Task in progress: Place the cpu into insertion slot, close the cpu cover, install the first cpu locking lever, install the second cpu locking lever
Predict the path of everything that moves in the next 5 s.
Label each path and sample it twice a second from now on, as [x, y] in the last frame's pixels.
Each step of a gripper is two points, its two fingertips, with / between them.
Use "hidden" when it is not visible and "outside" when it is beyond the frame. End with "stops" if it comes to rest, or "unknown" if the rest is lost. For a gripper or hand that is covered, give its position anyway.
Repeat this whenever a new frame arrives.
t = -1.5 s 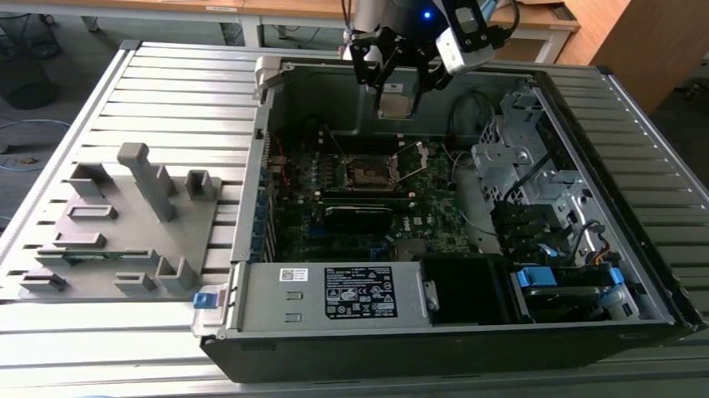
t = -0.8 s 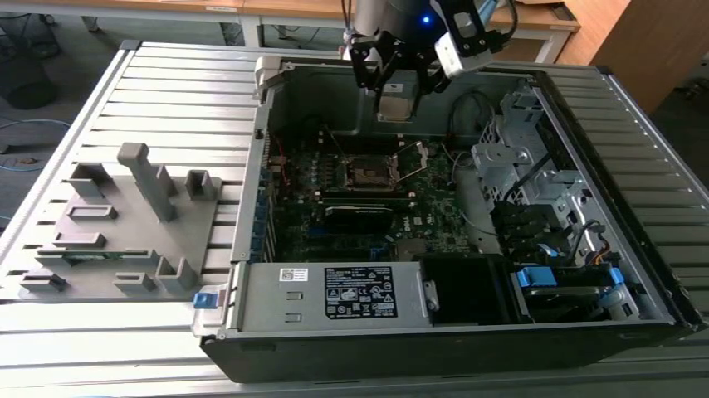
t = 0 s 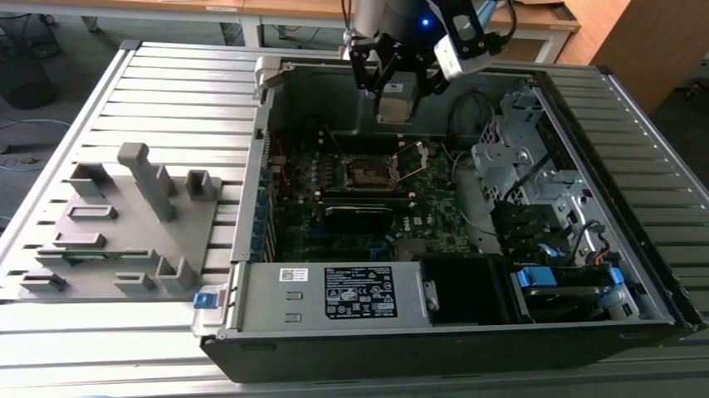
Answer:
square silver CPU: [393, 111] [393, 111] [393, 112] [393, 113] [392, 114] [392, 116] [390, 119] [388, 123] stops
gripper: [409, 115]/[378, 114] [409, 116]/[378, 115] [409, 116]/[378, 116] [408, 117]/[378, 117] [408, 118]/[378, 117] [408, 120]/[378, 119] [407, 123]/[377, 123] [404, 126]/[375, 126] stops

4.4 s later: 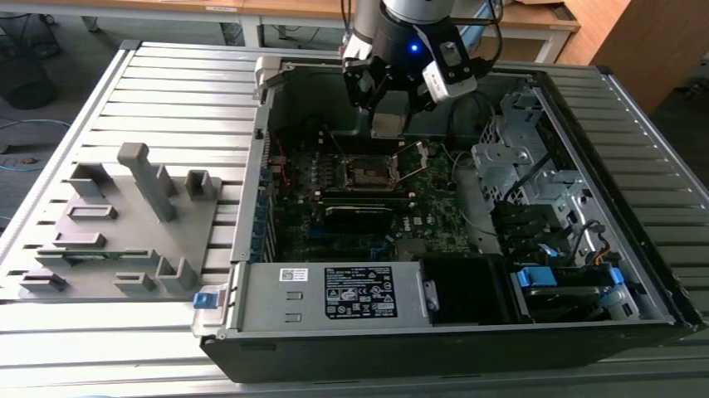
square silver CPU: [387, 126] [386, 127] [386, 129] [386, 130] [386, 131] [385, 134] [383, 138] [381, 141] [380, 144] [379, 148] [379, 152]
gripper: [403, 129]/[373, 129] [403, 129]/[373, 129] [403, 129]/[373, 129] [402, 132]/[372, 132] [401, 134]/[372, 134] [401, 136]/[372, 136] [399, 140]/[370, 140] [397, 143]/[369, 143] [396, 147]/[368, 147] [396, 151]/[368, 151] [395, 155]/[368, 155]

